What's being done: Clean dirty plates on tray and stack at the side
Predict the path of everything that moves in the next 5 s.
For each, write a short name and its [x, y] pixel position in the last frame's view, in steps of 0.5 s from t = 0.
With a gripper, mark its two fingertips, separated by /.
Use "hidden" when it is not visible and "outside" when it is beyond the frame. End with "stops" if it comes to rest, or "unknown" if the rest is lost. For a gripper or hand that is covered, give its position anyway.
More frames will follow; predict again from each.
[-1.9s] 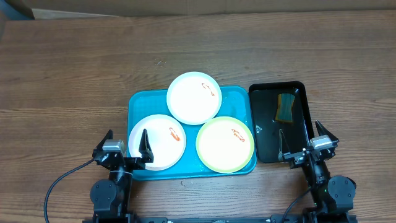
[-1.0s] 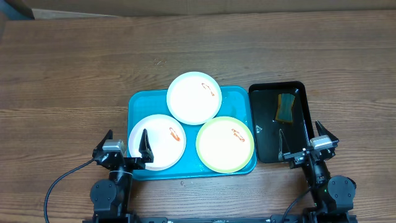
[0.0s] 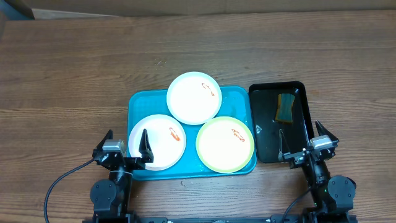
robot's left gripper: [112, 131]/[144, 130] [112, 131]/[144, 130] [112, 131]/[144, 130] [112, 131]/[144, 130] [112, 131]/[144, 130] [112, 131]/[144, 130] [112, 131]/[144, 130] [112, 131]/[144, 130] [112, 131]/[144, 130] [113, 131]/[144, 130] [117, 138]/[148, 138]

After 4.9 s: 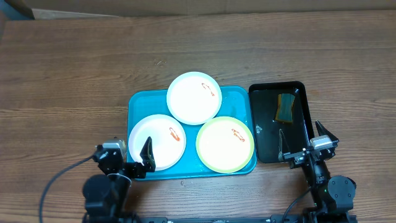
green and yellow sponge: [285, 108] [285, 108] [285, 108] [285, 108] [285, 108] [285, 110] [285, 113] [285, 116] [284, 118] stops
robot's left gripper: [118, 138]/[149, 138] [134, 121]/[161, 119] [168, 135]/[183, 134] [185, 143]/[199, 143] [190, 149]/[199, 148] [192, 145]/[201, 144] stops
robot's right gripper: [282, 130]/[316, 123] [282, 130]/[316, 123] [279, 130]/[311, 121] [291, 109]/[324, 107] [274, 90]/[298, 94] [277, 103]/[299, 110] [276, 109]/[296, 115] [278, 118]/[295, 123] [281, 127]/[283, 128] [274, 113]/[293, 118] [281, 119]/[285, 120]

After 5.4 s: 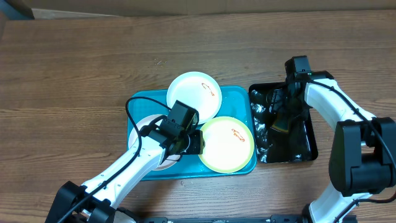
robot's right gripper: [275, 109]/[293, 115] [280, 106]/[286, 108] [282, 103]/[283, 103] [278, 110]/[293, 115] [278, 115]/[294, 119] [278, 118]/[296, 123] [277, 118]/[297, 123] [272, 116]/[301, 123] [275, 117]/[299, 123] [273, 120]/[298, 126] [270, 125]/[290, 131]

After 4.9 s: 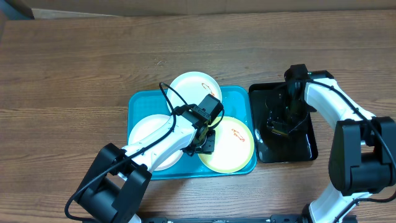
robot's left gripper: [195, 148]/[207, 149] [195, 148]/[207, 149] [197, 147]/[206, 147] [195, 148]/[204, 149] [191, 145]/[198, 145] [188, 145]/[200, 145] [192, 145]/[197, 145] stops
robot's right gripper: [269, 129]/[289, 136] [273, 114]/[294, 121] [280, 121]/[283, 123] [279, 122]/[279, 122] [279, 118]/[282, 119] [276, 120]/[284, 123] [274, 120]/[285, 123] [283, 120]/[284, 120] stops

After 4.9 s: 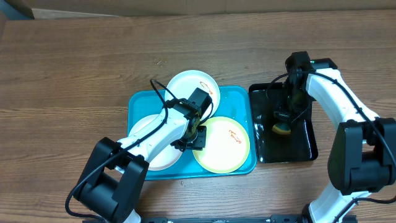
green and yellow sponge: [282, 126] [277, 118] [258, 128] [242, 137] [240, 139] [235, 143] [233, 141] [252, 118] [275, 123] [276, 125] [276, 127]
robot's right gripper: [283, 122]/[283, 122] [276, 114]/[276, 114] [241, 125]/[241, 125] [243, 133]/[243, 133] [239, 135]/[239, 135] [232, 139]/[232, 139] [225, 146]/[225, 146] [255, 115]/[255, 115] [272, 120]/[279, 121] [268, 120]/[286, 121] [273, 122]/[279, 122]

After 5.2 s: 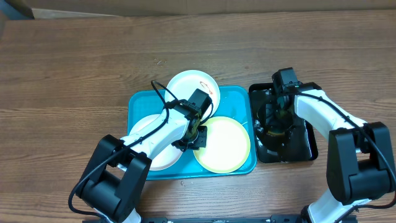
green and yellow sponge: [276, 127] [276, 126] [277, 126] [277, 126] [276, 127] [272, 127] [267, 127] [262, 126] [240, 134] [219, 144] [223, 147]
robot's right gripper: [270, 123]/[282, 124] [267, 126]/[286, 127] [266, 129]/[286, 131] [270, 115]/[281, 117] [272, 121]/[278, 122] [277, 122]/[277, 122] [276, 124]/[276, 124] [264, 123]/[265, 123] [221, 135]/[221, 135] [216, 140]/[216, 140] [222, 141]/[222, 141]

